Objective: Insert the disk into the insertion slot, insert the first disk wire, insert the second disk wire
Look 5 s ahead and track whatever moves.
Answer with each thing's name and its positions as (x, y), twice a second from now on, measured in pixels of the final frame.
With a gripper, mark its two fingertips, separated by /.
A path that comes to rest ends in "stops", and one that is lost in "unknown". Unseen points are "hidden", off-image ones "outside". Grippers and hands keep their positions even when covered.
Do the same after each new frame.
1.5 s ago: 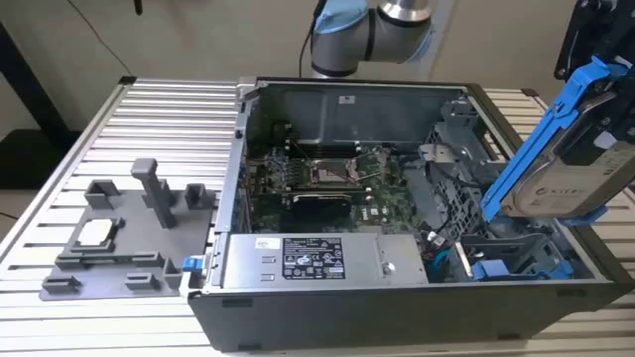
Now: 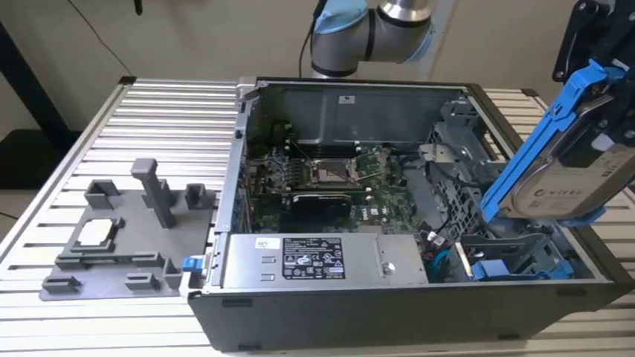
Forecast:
hard disk in blue caddy: (588, 154) (586, 156) (584, 159) (582, 162) (579, 165) (576, 168) (573, 172) (570, 177) (566, 182) (562, 188) (557, 193)
gripper: (554, 145)/(570, 164) (549, 151)/(564, 169) (545, 154)/(560, 173) (543, 157)/(558, 176) (543, 158)/(558, 176) (542, 158)/(557, 177) (539, 164)/(553, 182) (536, 169)/(551, 188) (533, 175)/(547, 194) (530, 180)/(543, 199) (528, 185)/(542, 204)

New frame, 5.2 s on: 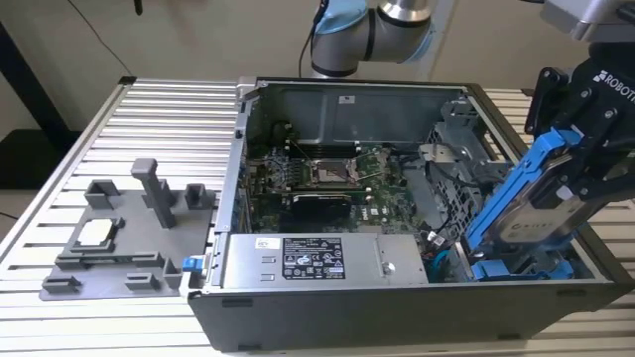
hard disk in blue caddy: (556, 195) (552, 200) (549, 204) (546, 209) (543, 213) (539, 218) (535, 223) (531, 228) (528, 231) stops
gripper: (527, 187)/(541, 206) (526, 191)/(540, 210) (523, 196)/(536, 215) (521, 200)/(534, 219) (517, 206)/(529, 224) (512, 211)/(524, 229) (508, 216)/(520, 234) (504, 221)/(515, 239) (501, 225)/(512, 243) stops

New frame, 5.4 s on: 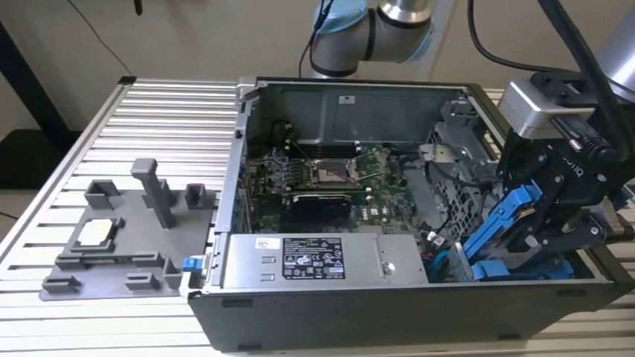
hard disk in blue caddy: (526, 233) (526, 234) (526, 234) (526, 233) (523, 237) (520, 240) (517, 244) (510, 252) (498, 266) stops
gripper: (498, 220)/(515, 249) (498, 219)/(516, 249) (497, 216)/(517, 251) (500, 224)/(511, 244) (500, 225)/(511, 243) (500, 222)/(511, 240) (500, 222)/(511, 240) (499, 216)/(514, 243) (504, 207)/(522, 237) (512, 206)/(531, 236) (521, 205)/(541, 234)

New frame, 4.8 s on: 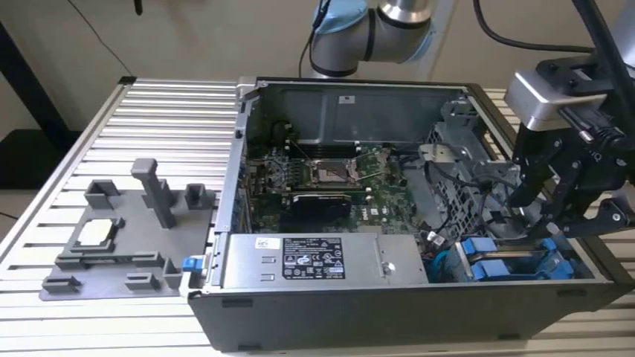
gripper: (518, 206)/(538, 235) (523, 204)/(543, 233) (522, 199)/(541, 227) (522, 194)/(541, 221) (523, 191)/(543, 217) (526, 190)/(545, 215) (530, 191)/(550, 216) (534, 194)/(555, 219) (539, 195)/(560, 220) stops

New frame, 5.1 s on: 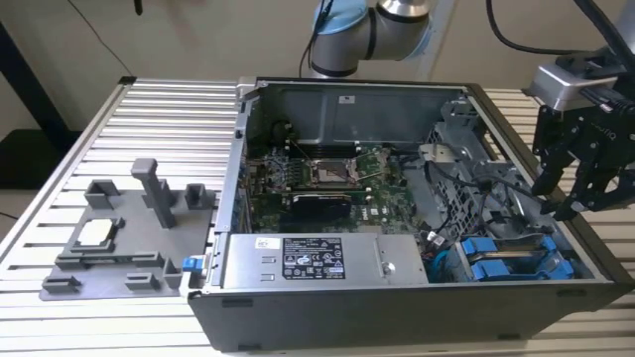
gripper: (540, 194)/(561, 218) (541, 197)/(563, 220) (543, 200)/(560, 217) (546, 203)/(559, 216) (549, 207)/(557, 215) (551, 209)/(557, 215) (548, 213)/(554, 219) (544, 218)/(550, 224) (546, 228)/(552, 234) (547, 230)/(553, 236) (540, 221)/(545, 228)

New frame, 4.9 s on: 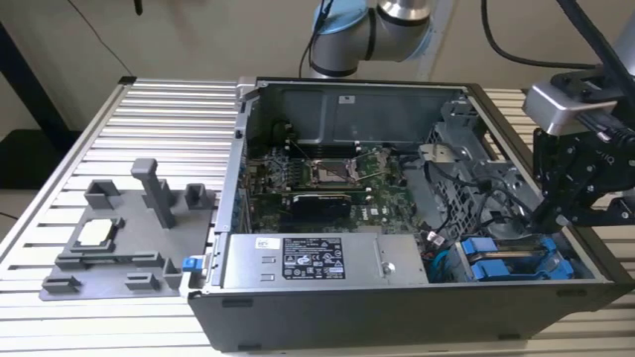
gripper: (541, 224)/(547, 230) (536, 216)/(541, 223) (535, 217)/(540, 224) (534, 219)/(539, 226) (536, 223)/(540, 230) (536, 223)/(541, 230) (535, 224)/(540, 231) (534, 227)/(539, 234) (531, 229)/(536, 236) stops

